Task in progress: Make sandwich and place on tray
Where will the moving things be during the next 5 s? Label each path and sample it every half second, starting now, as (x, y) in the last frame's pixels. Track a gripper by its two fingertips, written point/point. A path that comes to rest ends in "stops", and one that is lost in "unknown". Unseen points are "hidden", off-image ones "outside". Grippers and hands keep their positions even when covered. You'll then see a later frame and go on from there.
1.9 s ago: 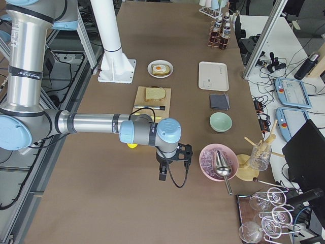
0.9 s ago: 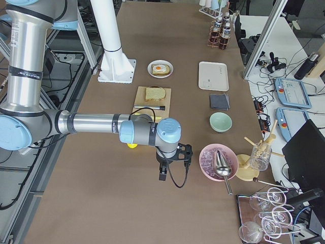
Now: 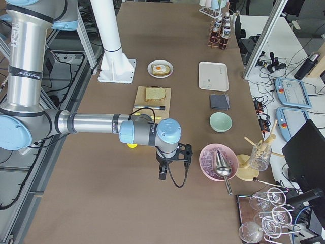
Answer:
robot's left gripper: outside outside outside (186, 9)/(182, 12) (181, 21)/(178, 23) (176, 34)/(173, 36) (173, 38)/(171, 40) stops
robot's right gripper: (165, 158)/(162, 176) (167, 150)/(166, 168) (169, 137)/(170, 153) (173, 118)/(174, 133) (174, 103)/(175, 117) (174, 92)/(173, 103) (169, 83)/(168, 95) (164, 87)/(163, 99) (163, 93)/(162, 103) (161, 94)/(160, 104) (158, 95)/(157, 104)

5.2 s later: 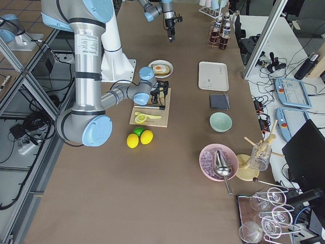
plain bread slice: (155, 94) (155, 92) (156, 91) (157, 82) (159, 73) (160, 68) stops
robot's right gripper: (158, 95)/(157, 103) (158, 97)/(157, 99) (158, 94)/(157, 95) (159, 86)/(159, 87) (161, 76)/(160, 77) (159, 65)/(159, 66) (162, 65)/(162, 66) (165, 67)/(165, 68) stops

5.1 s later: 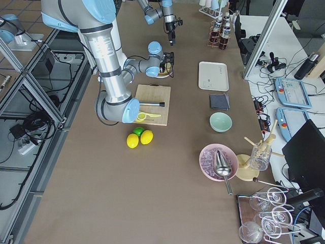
robot's left gripper: (174, 44)/(171, 46) (174, 44)/(171, 46) (172, 45)/(170, 47) (168, 49)/(167, 52) (161, 53)/(160, 57) (158, 56)/(156, 60) (161, 55)/(159, 59) (164, 57)/(162, 61) (163, 59)/(161, 62) stops
robot's right gripper: (164, 69)/(164, 70) (163, 64)/(163, 73) (167, 68)/(166, 79) (177, 82)/(175, 93) (179, 110)/(179, 122) (175, 140)/(177, 155) (169, 155)/(171, 172) stops

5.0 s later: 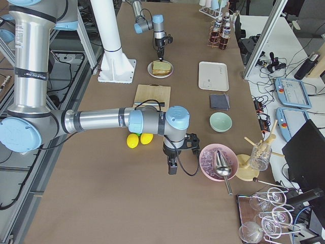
plain bread slice: (161, 67) (159, 66) (160, 65) (163, 64) (176, 64) (192, 64) (207, 64) (214, 68) (216, 71) (217, 72) (218, 73)
white round plate: (160, 69) (159, 69) (161, 68) (163, 66) (175, 66) (191, 66) (205, 66) (212, 70) (214, 73) stops
bread slice with fried egg: (160, 70) (159, 69) (160, 68) (162, 67) (175, 66) (190, 66) (205, 66) (212, 71) (214, 73) stops
robot's left gripper: (162, 61)/(160, 62) (161, 61)/(161, 62) (161, 62)/(161, 62) (163, 60)/(163, 60) (175, 53)/(175, 54) (190, 53)/(190, 54) (203, 57)/(203, 57) (210, 61)/(210, 61) (212, 64)/(212, 64) (212, 63)/(213, 65) (207, 55)/(209, 60)

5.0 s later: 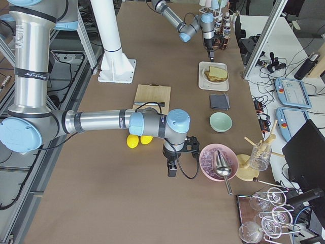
robot's left gripper: (207, 56)/(209, 60) (191, 40)/(193, 44) (183, 19)/(181, 24) outside/(178, 4) outside outside stops

